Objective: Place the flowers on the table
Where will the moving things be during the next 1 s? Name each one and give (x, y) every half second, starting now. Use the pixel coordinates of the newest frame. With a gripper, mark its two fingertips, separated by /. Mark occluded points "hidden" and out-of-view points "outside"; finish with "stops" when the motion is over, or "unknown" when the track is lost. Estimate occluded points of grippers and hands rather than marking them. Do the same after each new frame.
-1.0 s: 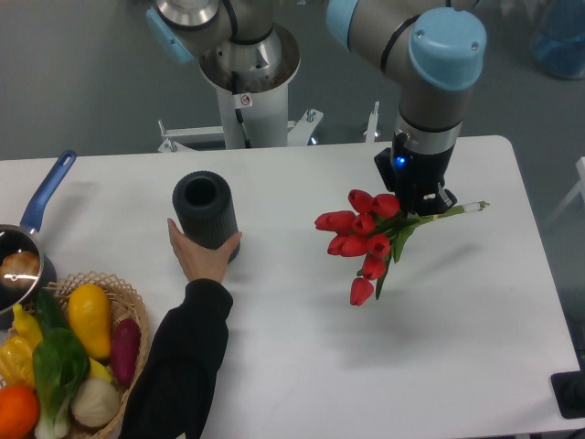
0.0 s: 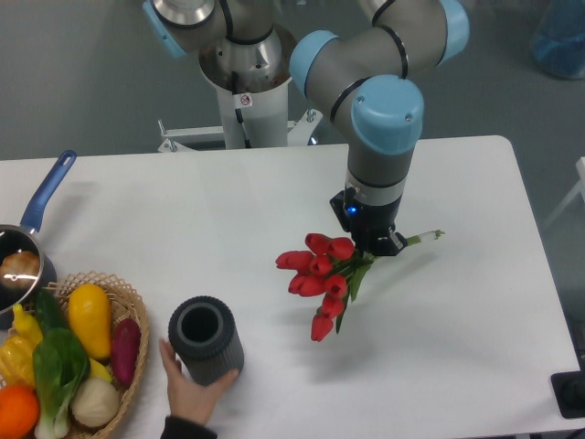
red tulip bouquet: (335, 273) (322, 290) (315, 300)
robot gripper: (366, 250)/(374, 257) (356, 254)/(369, 264) (338, 241)/(380, 275)

